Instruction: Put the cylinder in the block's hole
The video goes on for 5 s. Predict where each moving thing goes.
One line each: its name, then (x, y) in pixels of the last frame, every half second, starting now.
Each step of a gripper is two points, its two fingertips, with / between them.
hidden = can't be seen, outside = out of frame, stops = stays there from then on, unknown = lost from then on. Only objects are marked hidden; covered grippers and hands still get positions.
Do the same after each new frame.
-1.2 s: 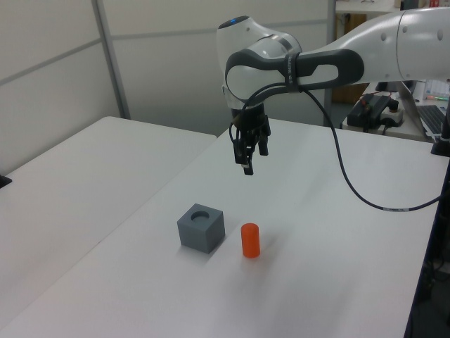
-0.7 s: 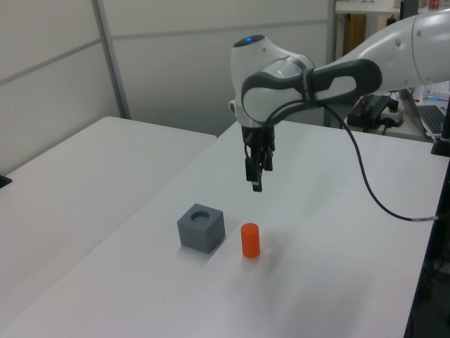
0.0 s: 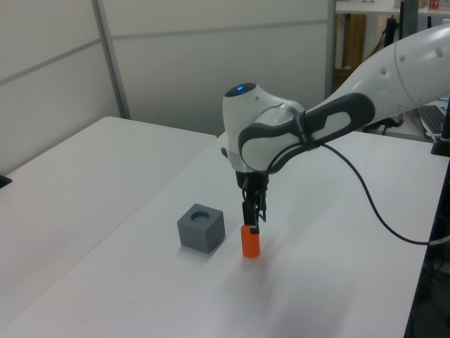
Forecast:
orange cylinder: (250, 240) (250, 241) (248, 235) (234, 199) (210, 187) (202, 196) (201, 203) (200, 207) stops
gripper: (262, 210)/(255, 232) (254, 224)/(248, 246) (251, 230)/(247, 242) (237, 183)/(231, 193) (213, 173)/(206, 181) (207, 187)/(200, 196) (207, 193)/(199, 202) (206, 189)/(195, 202) (241, 160)/(228, 176) (252, 155)/(238, 171) (263, 146)/(251, 164)

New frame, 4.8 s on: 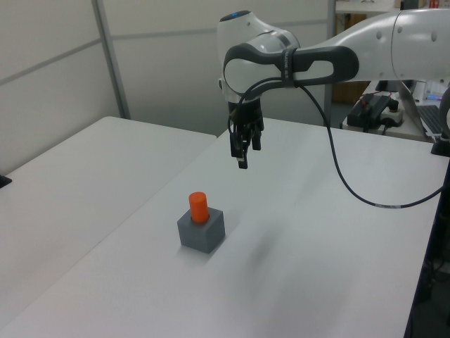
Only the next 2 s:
gripper: (257, 151)/(244, 168) (265, 145)/(252, 163) stops

